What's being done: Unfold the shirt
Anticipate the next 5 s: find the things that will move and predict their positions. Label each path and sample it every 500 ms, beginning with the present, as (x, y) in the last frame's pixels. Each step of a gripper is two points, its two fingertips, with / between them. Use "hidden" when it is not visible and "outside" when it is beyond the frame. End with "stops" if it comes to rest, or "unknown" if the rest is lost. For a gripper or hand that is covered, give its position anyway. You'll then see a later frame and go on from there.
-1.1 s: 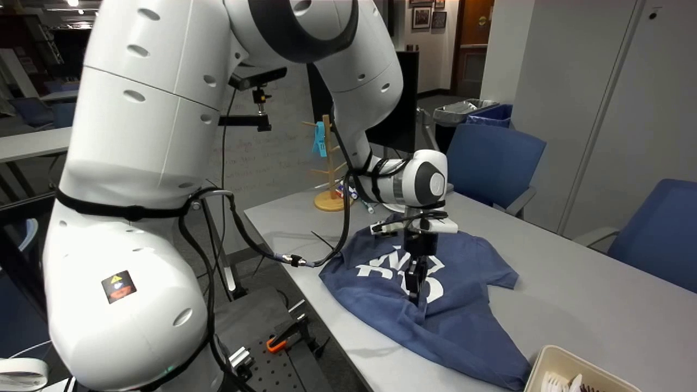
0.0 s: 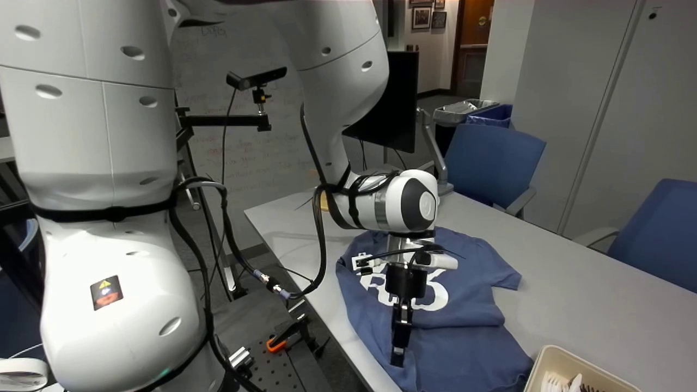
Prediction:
gripper: (397, 366)/(397, 365) (405, 368)/(404, 367) (400, 383)/(393, 378) (408, 382)/(383, 370) (402, 350)/(378, 335) (391, 278)/(370, 268) (401, 241)/(383, 227) (407, 220)/(388, 201) (411, 211)/(390, 186) stops

